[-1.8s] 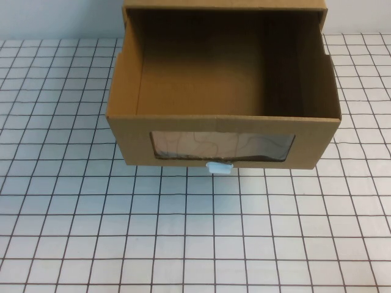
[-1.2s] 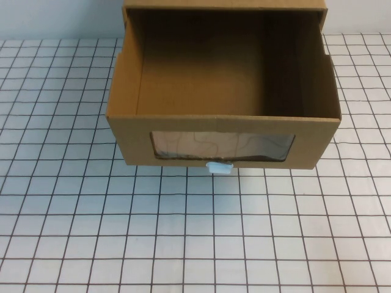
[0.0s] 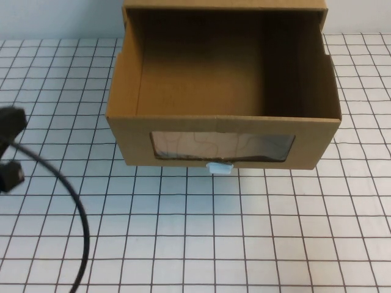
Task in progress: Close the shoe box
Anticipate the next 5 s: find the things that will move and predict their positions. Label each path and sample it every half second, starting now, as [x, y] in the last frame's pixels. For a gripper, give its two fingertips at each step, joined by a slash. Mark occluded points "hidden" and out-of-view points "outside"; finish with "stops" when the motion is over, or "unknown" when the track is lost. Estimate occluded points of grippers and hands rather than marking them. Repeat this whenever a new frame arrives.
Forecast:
brown cardboard shoe box drawer: [224, 89] [224, 89] [224, 89] [224, 85] [224, 81] [224, 77] [225, 68] [227, 57] [227, 50] [228, 47] [228, 43]
robot's left gripper: [1, 142]/[1, 142] outside outside outside outside outside outside outside outside outside outside
robot's right gripper: outside [373, 213]/[373, 213] [349, 216]/[349, 216] [297, 207]/[297, 207] [237, 184]/[237, 183] [220, 144]/[220, 143] [213, 110]/[213, 110] [211, 85]/[211, 85] [221, 70]/[221, 70] [215, 58]/[215, 58] [207, 73]/[207, 72]

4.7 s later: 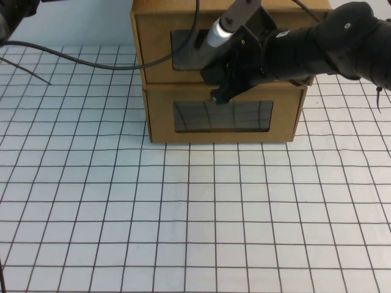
robot's left gripper: outside outside outside outside outside [1, 218]/[1, 218] [2, 221]/[2, 221] [2, 221]/[2, 221] outside stops
robot's right gripper: [209, 74]/[209, 74] [211, 62]/[211, 62] [307, 55]/[308, 55] [350, 63]/[350, 63] [375, 126]/[375, 126] outside outside outside outside outside outside

